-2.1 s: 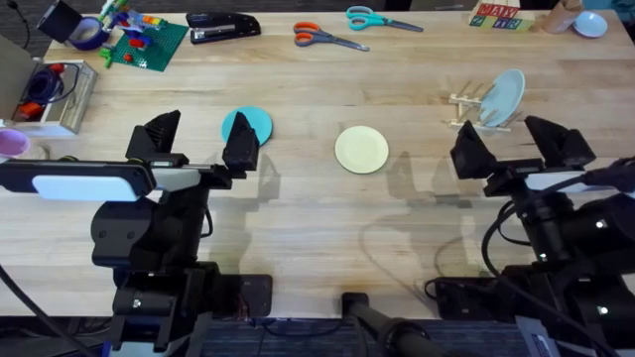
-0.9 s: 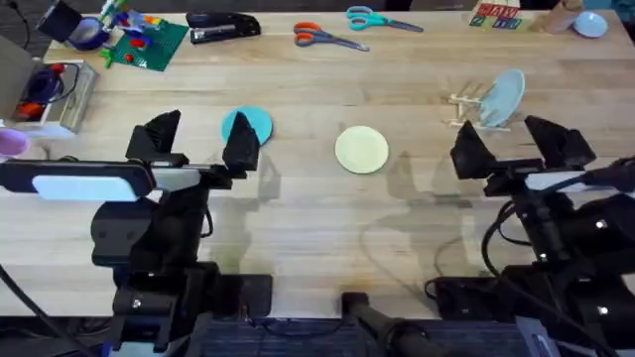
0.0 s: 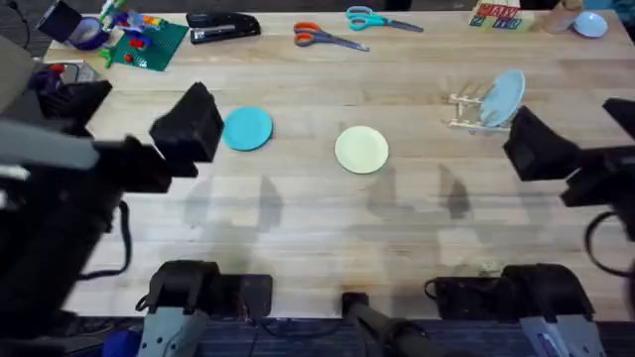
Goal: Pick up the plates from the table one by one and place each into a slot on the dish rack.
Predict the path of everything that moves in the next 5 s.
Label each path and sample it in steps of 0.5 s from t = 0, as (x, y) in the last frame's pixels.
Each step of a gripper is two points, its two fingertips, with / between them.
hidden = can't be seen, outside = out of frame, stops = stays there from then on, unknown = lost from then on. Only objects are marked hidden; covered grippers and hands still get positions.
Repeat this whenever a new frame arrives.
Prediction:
robot's left gripper: (107, 81)/(190, 81) (123, 76)/(200, 71) (143, 77)/(213, 68) (146, 70)/(215, 61) (197, 69)/(197, 69) (245, 81)/(245, 81) (278, 94)/(278, 94) (314, 123)/(314, 123) (326, 129)/(326, 129) (347, 135)/(347, 135) (347, 135)/(347, 135)
robot's right gripper: (529, 110)/(609, 104) (550, 66)/outside (536, 78)/(616, 70) (533, 99)/(610, 101) stops

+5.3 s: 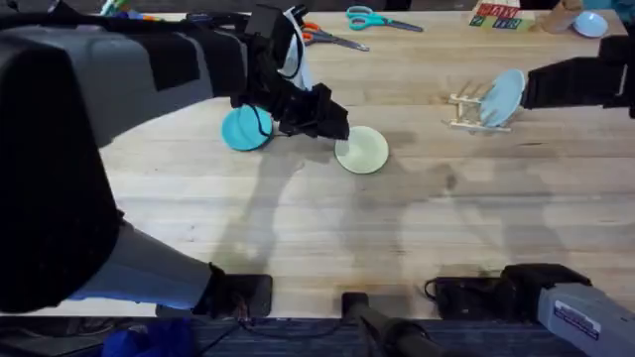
robot's right gripper: (533, 99)/(610, 101) (533, 99)/(610, 101) (533, 99)/(610, 101) (533, 99)/(610, 101) (491, 96)/(548, 109) (437, 107)/(487, 122) (394, 127)/(434, 139) (386, 129)/(424, 141) (368, 135)/(405, 146) (361, 127)/(396, 139) (358, 133)/(394, 145)

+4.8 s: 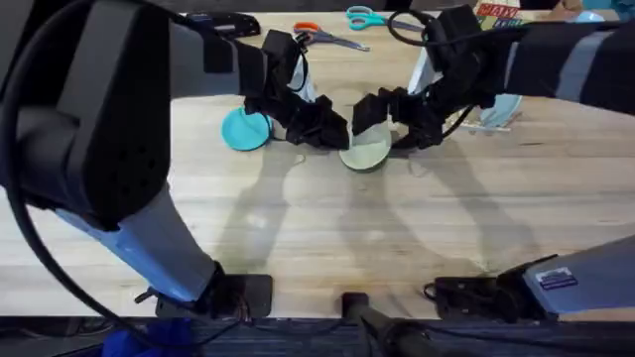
cream plate: (365, 145) (365, 145) (365, 145) (365, 145) (364, 145) (380, 134) (419, 121) (471, 115) (519, 114) (544, 110) (557, 103)
robot's left gripper: (345, 145)/(345, 144) (345, 145)/(345, 144) (345, 145)/(345, 144) (344, 143)/(344, 143) (345, 142)/(345, 142) (333, 120)/(333, 120) (292, 123)/(292, 123) (266, 122)/(266, 122) (264, 121)/(264, 121) (237, 115)/(292, 126) (237, 115)/(292, 126)
robot's right gripper: (359, 133)/(394, 145) (357, 134)/(392, 145) (359, 138)/(385, 145) (369, 136)/(370, 136) (370, 138)/(370, 138) (378, 135)/(378, 135) (427, 109)/(427, 109) (474, 120)/(474, 120) (534, 107)/(534, 107) (568, 93)/(568, 93) (597, 91)/(597, 91)

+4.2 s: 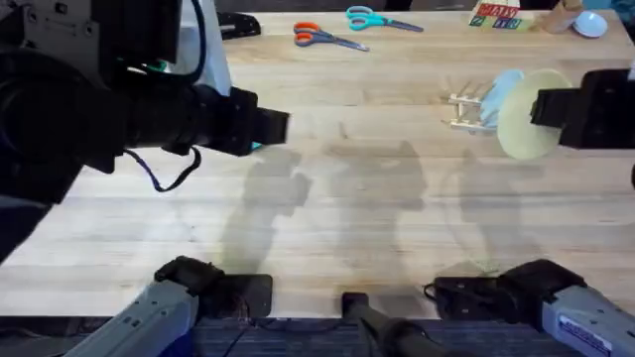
cream plate: (536, 114) (549, 107) (562, 101) (550, 98) (543, 92) (555, 91) (551, 87) (539, 84) (531, 83) (529, 82) (526, 81)
robot's left gripper: (254, 119)/(275, 123) (237, 115)/(292, 126) stops
robot's right gripper: (547, 110)/(547, 110) (577, 91)/(577, 91) (598, 91)/(598, 91) (563, 88)/(563, 88) (556, 79)/(556, 79) (569, 80)/(570, 80) (566, 74)/(567, 74) (551, 72)/(551, 72) (544, 68)/(544, 68) (542, 68)/(542, 68) (536, 65)/(536, 65)

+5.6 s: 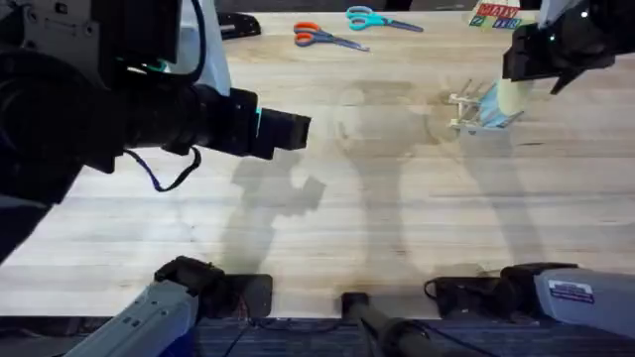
cream plate: (515, 85) (514, 84) (512, 83) (511, 81) (500, 91) (497, 94) (497, 93) (490, 100) stops
robot's right gripper: (525, 74)/(525, 74) (521, 74)/(521, 74) (523, 72)/(523, 72) (523, 71)/(523, 71) (508, 80)/(508, 80) (505, 76)/(505, 76) (505, 80)/(505, 80) (497, 89)/(499, 88) (492, 89)/(504, 88) (515, 65)/(537, 64) (537, 47)/(574, 45)

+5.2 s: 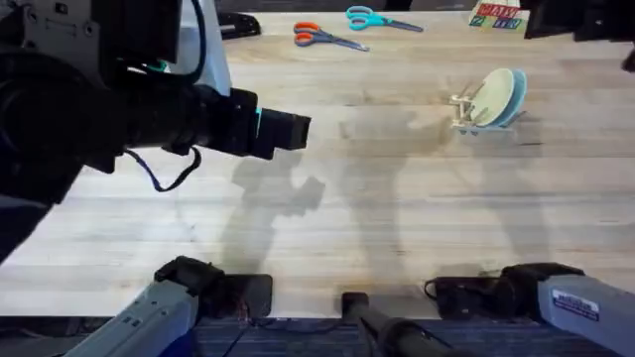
robot's left gripper: (237, 115)/(292, 126) (237, 116)/(292, 126) (248, 118)/(280, 124) (248, 128)/(248, 128) (238, 134)/(238, 134) (230, 122)/(230, 122) (225, 119)/(225, 119) (220, 122)/(220, 122) (221, 124)/(221, 124) (220, 120)/(220, 120) (223, 126)/(223, 126)
robot's right gripper: (551, 30)/(616, 26) (499, 50)/(574, 37) (449, 62)/(506, 48) (425, 69)/(472, 54) (423, 65)/(469, 50) stops

